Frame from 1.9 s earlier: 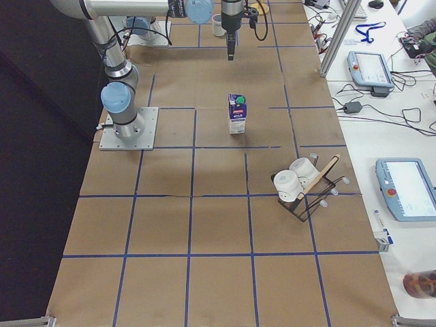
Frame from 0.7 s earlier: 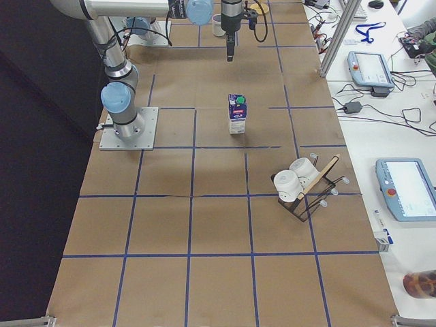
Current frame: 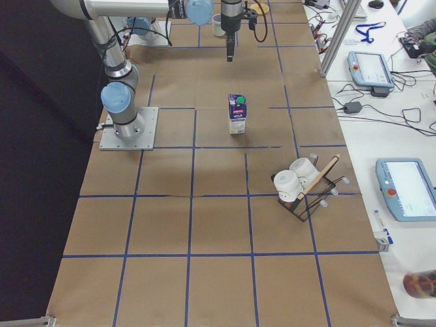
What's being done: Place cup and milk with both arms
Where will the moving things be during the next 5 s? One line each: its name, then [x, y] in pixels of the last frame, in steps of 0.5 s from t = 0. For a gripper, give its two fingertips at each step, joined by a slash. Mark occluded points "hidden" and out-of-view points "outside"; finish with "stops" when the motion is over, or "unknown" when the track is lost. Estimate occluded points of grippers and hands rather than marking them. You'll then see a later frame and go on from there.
white mug: [219, 25] [219, 25] [219, 25] [219, 25] [222, 25] [225, 25] [236, 30] [251, 37] [261, 48] [271, 59] [273, 61]
robot's left gripper: outside outside/[222, 6] [220, 6]/[219, 14] [222, 10]/[222, 18] [220, 14]/[220, 21] [221, 17]/[221, 18] [231, 17]/[231, 18] [251, 29]/[251, 29] [268, 44]/[268, 44] [272, 51]/[272, 51] [272, 52]/[272, 52]

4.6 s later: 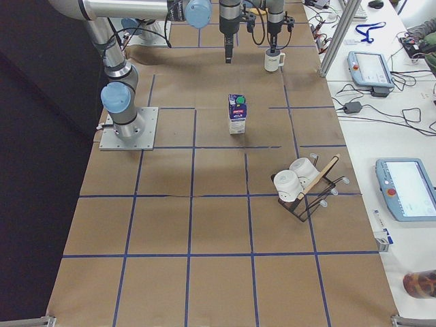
blue and white milk carton: [237, 114] [237, 114] [237, 114] [237, 114] [237, 114] [237, 114] [237, 114] [237, 114] [237, 114] [242, 107] [250, 97]
robot's left gripper: [272, 51]/[272, 51] [271, 52]/[271, 52] [271, 51]/[271, 53] [269, 38]/[269, 47] [253, 7]/[253, 17] outside outside stops
robot's right gripper: [229, 50]/[228, 63] [229, 50]/[228, 63] [228, 51]/[227, 64] [230, 59]/[230, 73] [236, 77]/[236, 92] [237, 79]/[238, 94] [238, 92]/[239, 107] [239, 98]/[240, 112] [237, 100]/[238, 112] [239, 102]/[239, 109] [250, 87]/[250, 94]

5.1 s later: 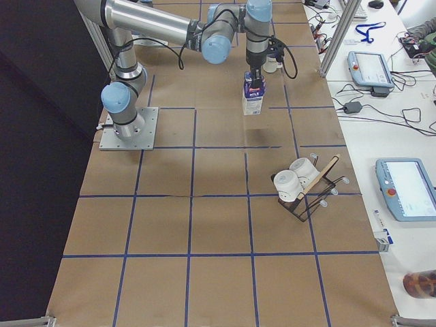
blue and white milk carton: [253, 94] [259, 84] [266, 73] [272, 63] stops
robot's right gripper: [255, 81]/[256, 88] [272, 63]/[273, 69] [277, 51]/[277, 57] [275, 52]/[275, 57] [276, 54]/[276, 61] [279, 45]/[278, 57] [275, 42]/[275, 53] [262, 39]/[263, 52] [238, 45]/[237, 58] [231, 51]/[230, 64] [231, 51]/[230, 64]

